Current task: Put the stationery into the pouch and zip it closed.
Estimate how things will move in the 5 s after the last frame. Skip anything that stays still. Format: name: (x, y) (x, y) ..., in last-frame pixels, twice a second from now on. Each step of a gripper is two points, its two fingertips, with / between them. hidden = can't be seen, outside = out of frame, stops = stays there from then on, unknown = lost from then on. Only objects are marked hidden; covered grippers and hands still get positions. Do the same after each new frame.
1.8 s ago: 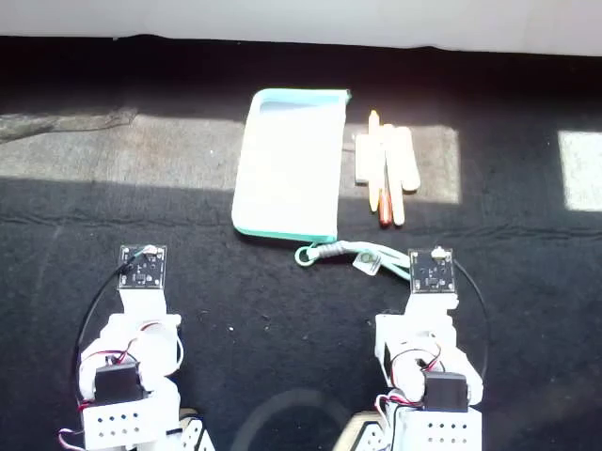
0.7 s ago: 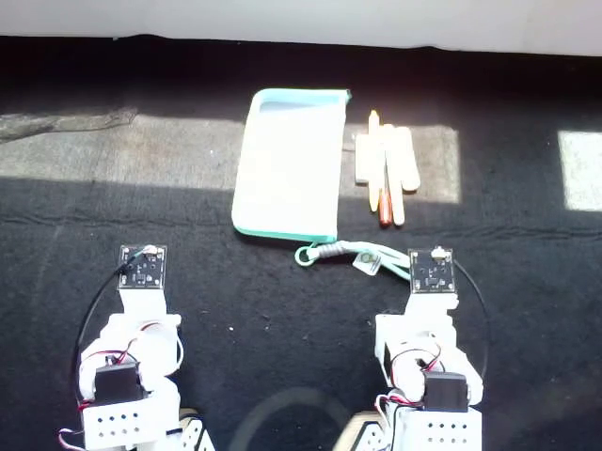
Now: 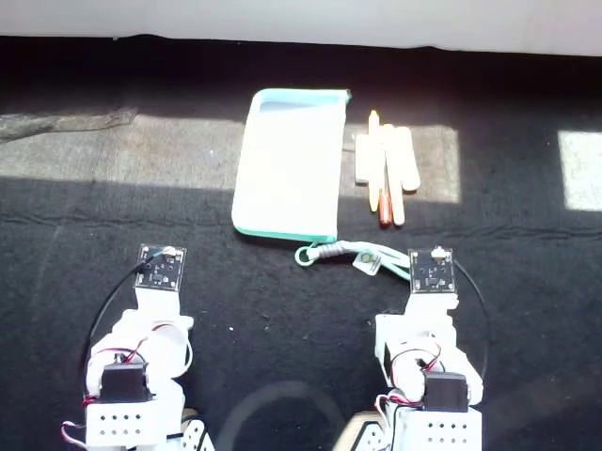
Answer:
mint zipper pouch: (291, 164) (291, 164) (291, 164) (291, 164) (291, 164) (290, 166) (284, 175) (279, 184) (277, 190) (291, 182) (305, 175)
left gripper: (178, 335)/(168, 334) (178, 335)/(168, 334) (178, 335)/(168, 334) (178, 335)/(168, 334) (178, 335)/(168, 334) (178, 335)/(168, 334) (178, 335)/(168, 334) (178, 335)/(168, 334) (176, 331)/(165, 331) (167, 315)/(150, 316) (159, 298)/(135, 301)
right gripper: (404, 334)/(412, 334) (385, 312)/(397, 304) (367, 290)/(382, 274) (350, 275)/(367, 253) (336, 269)/(350, 246) (325, 268)/(336, 245) (322, 290)/(332, 270) (319, 311)/(328, 295) (320, 320)/(328, 308) (339, 280)/(348, 269) (357, 240)/(367, 230)

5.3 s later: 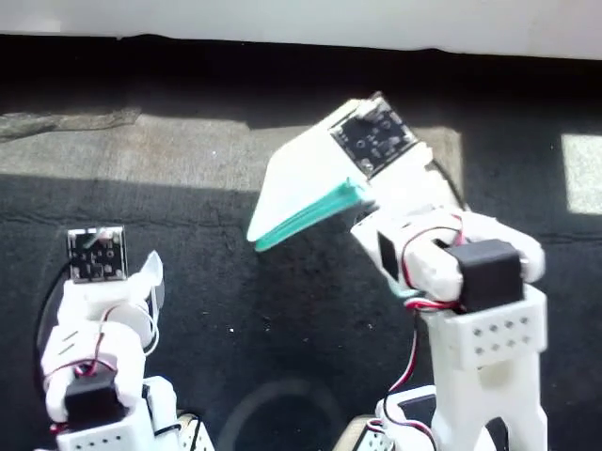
mint zipper pouch: (313, 170) (301, 204) (290, 238) (279, 233) (254, 225) (257, 227) (256, 227) (256, 226) (266, 201) (292, 191) (292, 190)
left gripper: (153, 288)/(126, 292) (178, 245)/(145, 242) (202, 201)/(164, 192) (202, 179)/(162, 171) (203, 144)/(150, 136) (227, 154)/(178, 126) (234, 151)/(200, 128) (242, 147)/(223, 131) (220, 133)/(211, 127) (217, 166)/(209, 161) (211, 194)/(202, 188)
right gripper: (369, 216)/(379, 207) (344, 192)/(354, 182) (319, 168)/(328, 158) (298, 179)/(308, 168) (281, 207)/(291, 196) (281, 207)/(291, 196) (281, 208)/(291, 197) (281, 208)/(291, 198) (300, 192)/(309, 181) (343, 131)/(354, 120) (348, 129)/(358, 118)

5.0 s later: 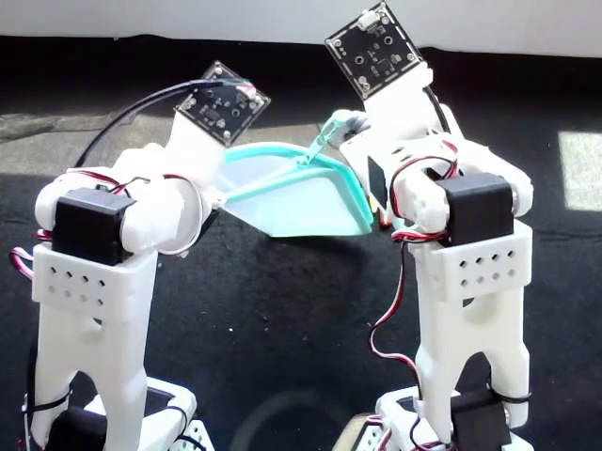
mint zipper pouch: (292, 190) (272, 191) (260, 187) (248, 201) (243, 208) (244, 200) (248, 192) (255, 195) stops
left gripper: (211, 194)/(202, 188) (188, 179)/(179, 175) (177, 172)/(168, 169) (173, 174)/(163, 171) (171, 170)/(161, 167) (168, 158)/(159, 155) (170, 142)/(161, 140) (182, 145)/(173, 142) stops
right gripper: (348, 129)/(358, 118) (345, 165)/(354, 154) (352, 165)/(362, 154) (325, 188)/(347, 167) (327, 193)/(357, 172) (368, 169)/(397, 160) (419, 156)/(447, 157) (379, 156)/(410, 153) (356, 161)/(389, 154) (357, 169)/(390, 159) (358, 177)/(390, 165)

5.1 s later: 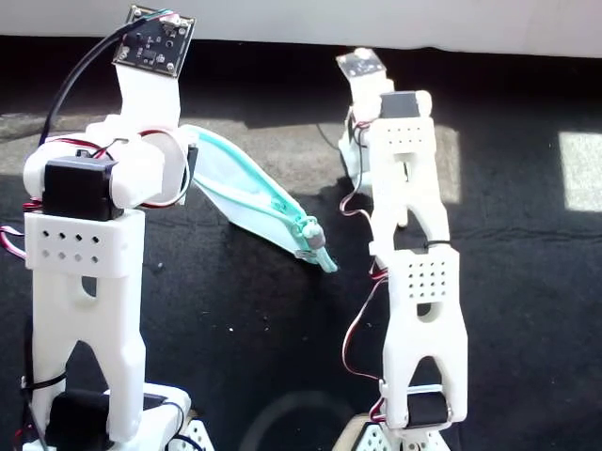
mint zipper pouch: (255, 195) (255, 195) (255, 195) (255, 195) (255, 195) (255, 196) (254, 198) (253, 201) (251, 207) stops
white eraser: hidden hidden hidden hidden hidden hidden hidden hidden hidden (381, 260) (379, 301)
yellow pen: hidden (388, 190) (383, 195) (373, 202) (372, 203) (371, 204) (372, 204) (376, 203) stops
left gripper: (182, 145)/(173, 142) (182, 145)/(173, 142) (182, 145)/(173, 142) (182, 145)/(173, 142) (182, 145)/(173, 142) (182, 145)/(173, 142) (182, 147)/(173, 144) (182, 152)/(172, 149) (179, 163)/(170, 160) stops
right gripper: (358, 179)/(390, 166) (372, 194)/(402, 180) (357, 189)/(388, 174) (343, 182)/(373, 166) (336, 191)/(366, 175) (335, 195)/(364, 179) (336, 200)/(362, 183) (342, 204)/(367, 191) (355, 195)/(374, 186) (365, 238)/(383, 230) (364, 290)/(383, 283)

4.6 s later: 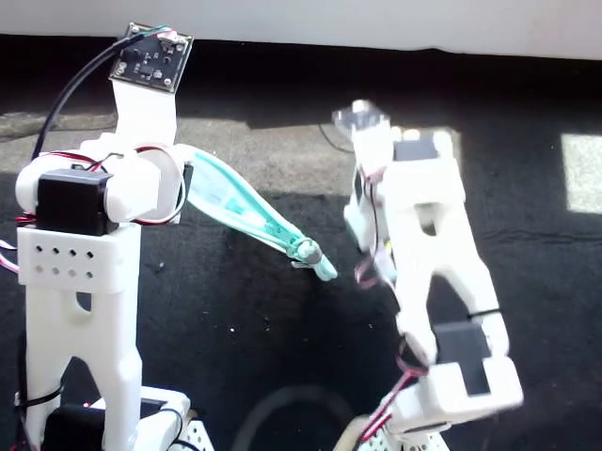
mint zipper pouch: (250, 208) (250, 208) (249, 210) (249, 210) (249, 210) (253, 205) (261, 193) (268, 183) stops
white eraser: (381, 260) (379, 311) (378, 321) (377, 321) (376, 321) hidden (297, 114) (263, 111) (264, 165) (274, 228) (274, 228)
left gripper: (179, 165)/(169, 163) (179, 165)/(169, 163) (178, 168)/(169, 165) (178, 168)/(168, 165) (178, 168)/(168, 165) (181, 160)/(172, 157) (192, 140)/(182, 137) (205, 120)/(196, 117) (208, 116)/(199, 113) stops
right gripper: (367, 249)/(385, 241) (364, 301)/(382, 293) (362, 304)/(385, 294) (360, 304)/(381, 295) (373, 285)/(392, 279) (355, 191)/(381, 185) (281, 95)/(315, 87) (244, 96)/(274, 88) (245, 103)/(278, 94) (256, 108)/(295, 97) (338, 85)/(388, 82)

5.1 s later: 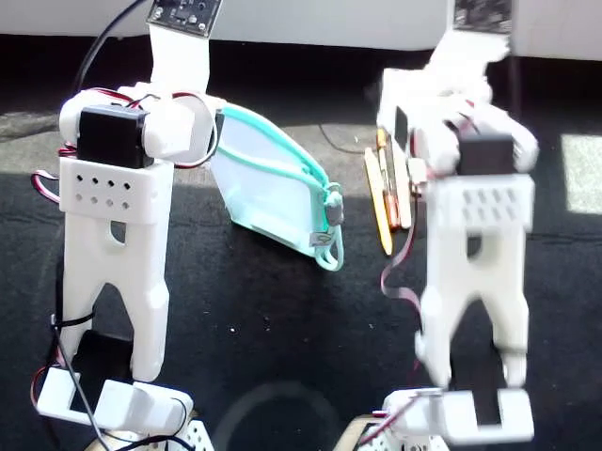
yellow pen: (379, 202) (379, 202) (390, 199) (400, 196) (411, 193) (402, 285) (400, 334) (404, 322) (401, 293) (403, 166) (331, 62)
right gripper: (373, 91)/(421, 94) (370, 163)/(401, 157) (378, 161)/(403, 156) (387, 159)/(404, 154) (395, 157)/(406, 153) (385, 247)/(396, 242) (379, 295)/(391, 289) (379, 284)/(392, 278) (382, 257)/(395, 252) (392, 131)/(416, 127) (325, 27)/(357, 20)

